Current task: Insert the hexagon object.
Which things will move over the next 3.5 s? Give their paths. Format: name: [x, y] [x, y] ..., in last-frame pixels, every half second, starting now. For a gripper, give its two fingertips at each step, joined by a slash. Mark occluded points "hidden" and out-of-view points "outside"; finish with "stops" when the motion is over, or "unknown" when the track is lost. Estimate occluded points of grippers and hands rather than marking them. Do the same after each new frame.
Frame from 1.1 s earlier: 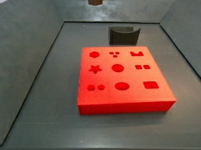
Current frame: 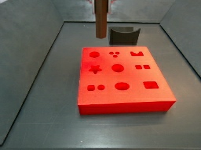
brown hexagonal peg: [101, 17] [101, 31] [96, 39] [94, 40] [93, 41] [93, 42] [95, 46] [95, 50]
gripper: [108, 13]/[94, 13] [108, 29]/[95, 30] [103, 36]/[90, 36] [97, 37]/[84, 37] [100, 36]/[88, 37] [99, 39]/[86, 40] [101, 41]/[89, 43] [102, 48]/[90, 49]

